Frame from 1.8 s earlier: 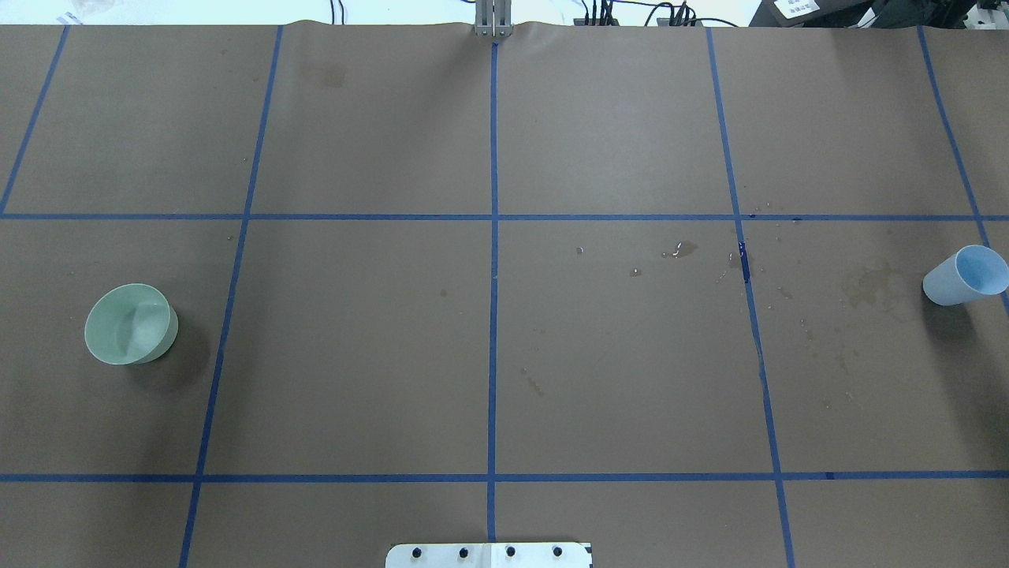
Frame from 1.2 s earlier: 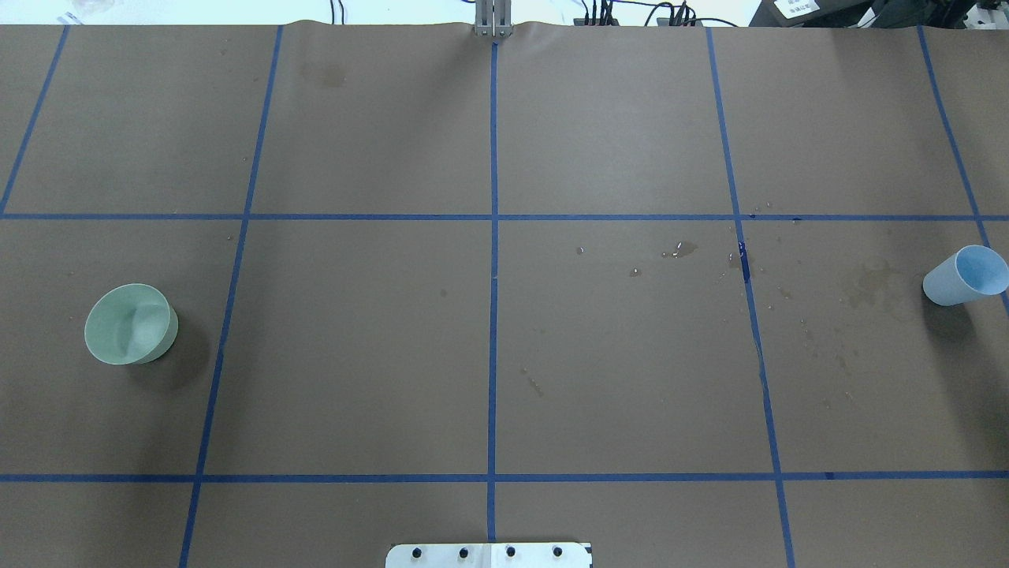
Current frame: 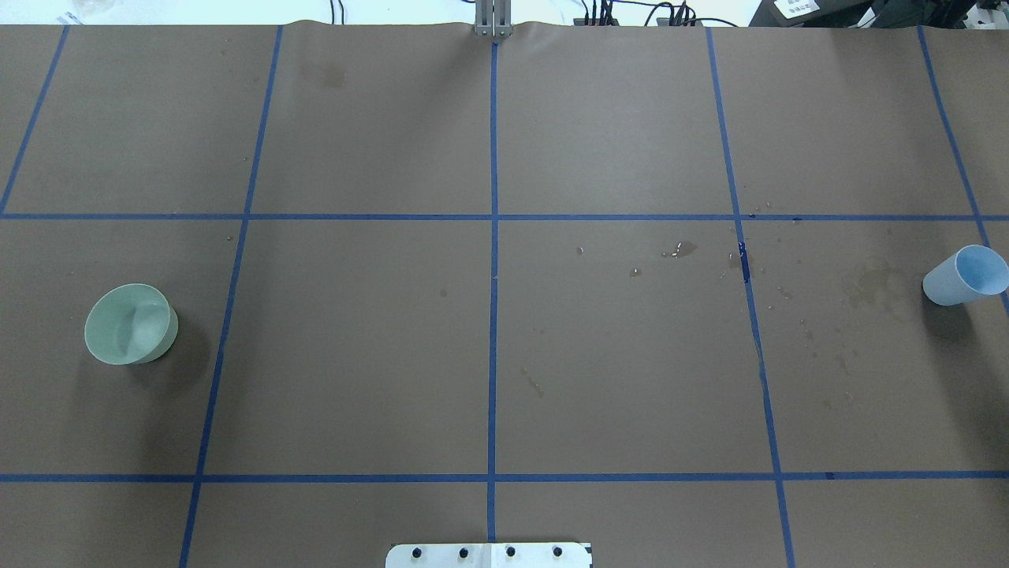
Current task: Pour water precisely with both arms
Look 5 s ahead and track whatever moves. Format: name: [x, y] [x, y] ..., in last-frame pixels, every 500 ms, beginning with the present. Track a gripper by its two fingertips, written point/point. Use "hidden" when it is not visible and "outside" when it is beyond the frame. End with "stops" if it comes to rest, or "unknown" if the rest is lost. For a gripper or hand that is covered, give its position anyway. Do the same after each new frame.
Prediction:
pale green bowl: [131, 323] [131, 323] [131, 323] [131, 323] [131, 323] [135, 312] [149, 278] [213, 229] [376, 213] [481, 241] [500, 264]
robot's left gripper: outside outside/[37, 275] [40, 319]/[97, 311] [67, 328]/[123, 322] [86, 330]/[124, 326] [98, 332]/[108, 331] [101, 325]/[103, 325] [162, 236]/[164, 235] [353, 220]/[355, 220] [455, 262]/[457, 261] [467, 279]/[468, 278]

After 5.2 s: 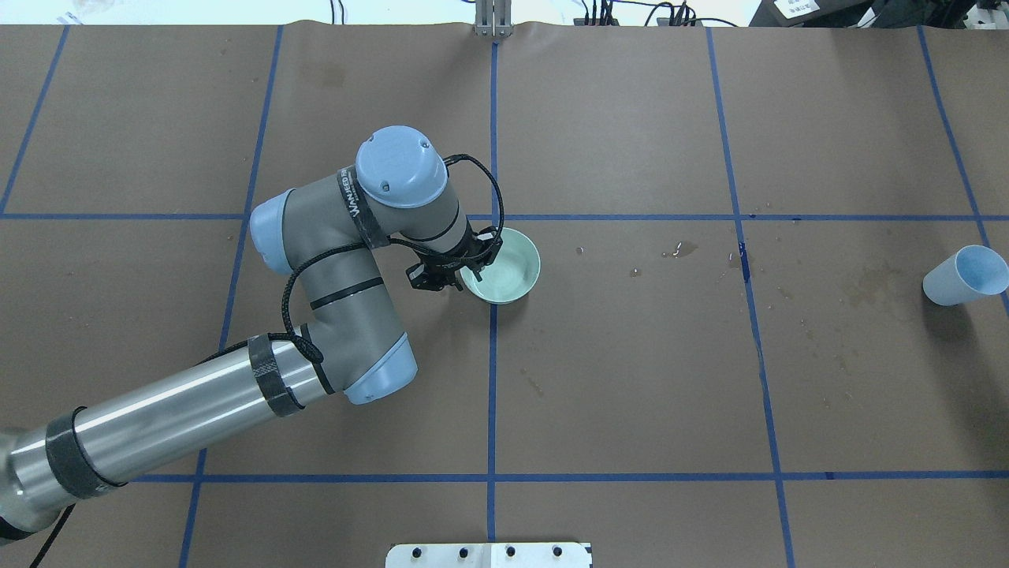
robot's left gripper: [463, 281]/[472, 276] [429, 259]/[482, 233] [338, 227]/[401, 204] [317, 224]/[381, 202] [313, 224]/[377, 202] [308, 224]/[373, 202] [308, 224]/[373, 201] [304, 224]/[369, 202] [232, 236]/[300, 227] [119, 236]/[190, 243] [109, 238]/[180, 245]
robot's right gripper: outside outside outside outside outside outside [1004, 270]/outside [967, 286]/outside [961, 292]/outside [944, 291]/outside [934, 289]/[1005, 304]

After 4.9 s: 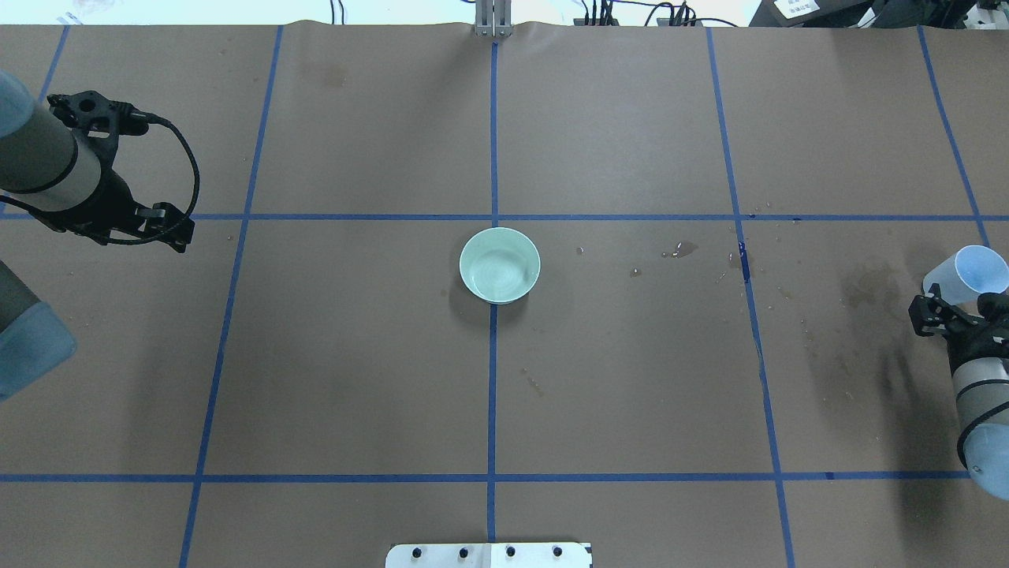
robot's right gripper: [936, 290]/[1007, 305] [928, 288]/[998, 303] [929, 288]/[998, 303] [921, 288]/[989, 303] [926, 285]/[995, 300] [939, 278]/[1007, 294] [944, 275]/outside [944, 272]/outside [951, 268]/outside [941, 266]/[1007, 283] [931, 264]/[997, 280]

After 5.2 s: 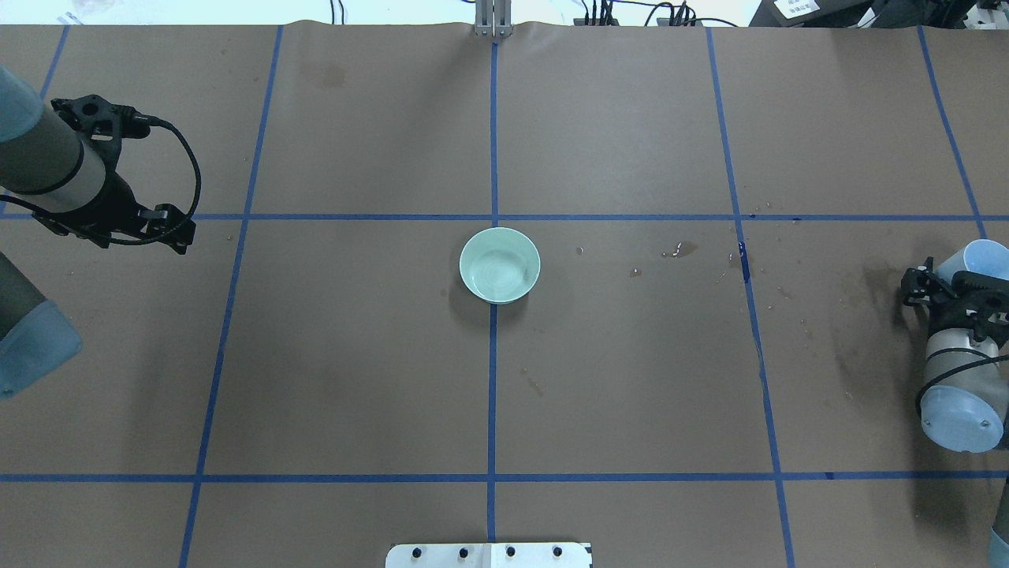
light blue cup: [973, 270] [977, 267] [983, 256] [984, 234] [969, 208] [884, 188] [797, 171] [722, 176] [645, 213] [600, 251] [565, 265]
robot's left gripper: [110, 240]/[181, 247] [110, 240]/[181, 247] [111, 240]/[182, 246] [111, 240]/[183, 246] [111, 240]/[182, 247] [115, 240]/[185, 246] [116, 239]/[187, 245] [116, 240]/[187, 245] [115, 240]/[186, 245] [93, 226]/[165, 234] [47, 205]/[122, 219]
robot's right gripper: [932, 263]/[998, 279] [941, 261]/[1007, 276] [954, 256]/[1005, 267] [958, 238]/outside [935, 216]/[987, 217] [841, 201]/[886, 197] [750, 186]/[789, 178] [684, 197]/[720, 179] [609, 243]/[640, 217] [574, 288]/[601, 258] [542, 297]/[569, 265]

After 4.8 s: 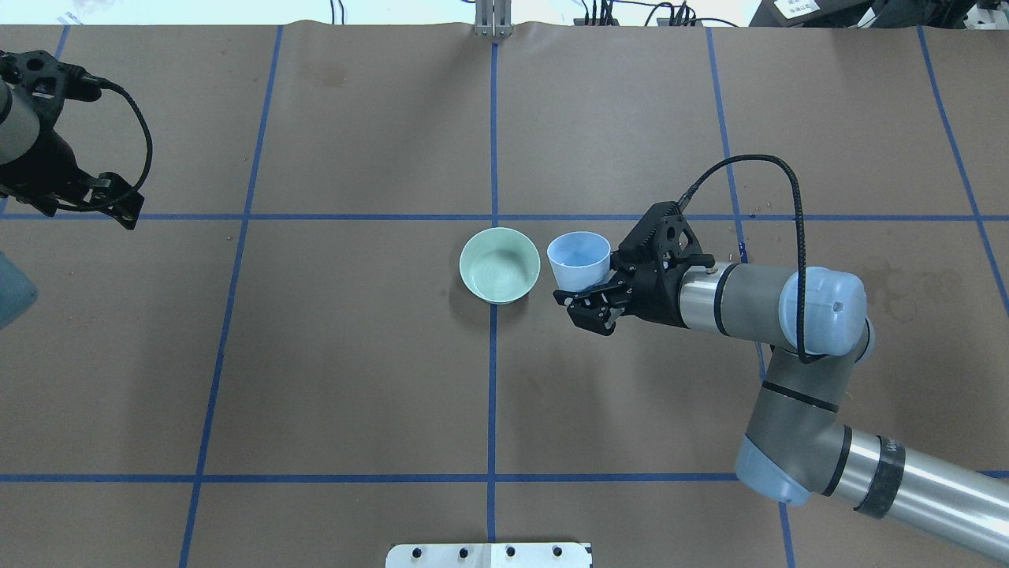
light blue cup: [580, 263] [545, 267] [533, 277] [539, 291] [538, 296] stops
robot's left gripper: [57, 210]/[131, 222] [41, 202]/[116, 216] [38, 204]/[113, 217] stops
robot's right gripper: [556, 296]/[583, 264] [522, 300]/[550, 267] [518, 312]/[546, 278] [526, 322]/[555, 288] [529, 326]/[558, 293] [519, 322]/[548, 290] stops

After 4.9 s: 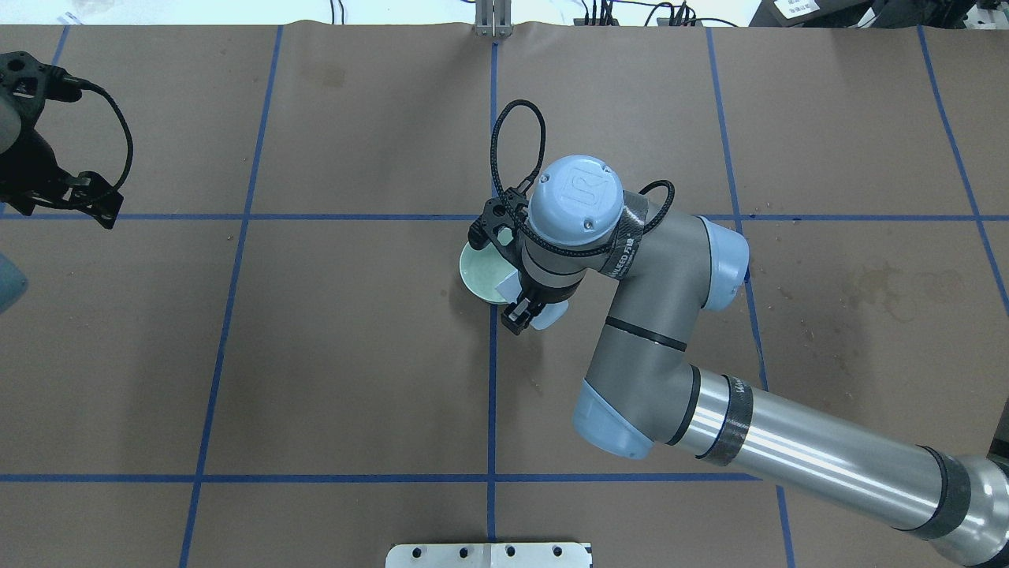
light blue cup: [533, 297] [524, 284] [549, 250] [657, 215] [859, 188] [969, 179] [995, 184] [946, 218] [938, 241] [936, 262] [935, 281]
robot's right gripper: [523, 323]/[552, 291] [516, 311]/[545, 279] [525, 283]/[556, 254] [625, 243]/[664, 224] [820, 206]/[871, 202] [939, 187]/[994, 195] [957, 187]/outside [905, 215]/[955, 231] [888, 244]/[937, 261] [893, 265]/[940, 283] [900, 277]/[948, 295]

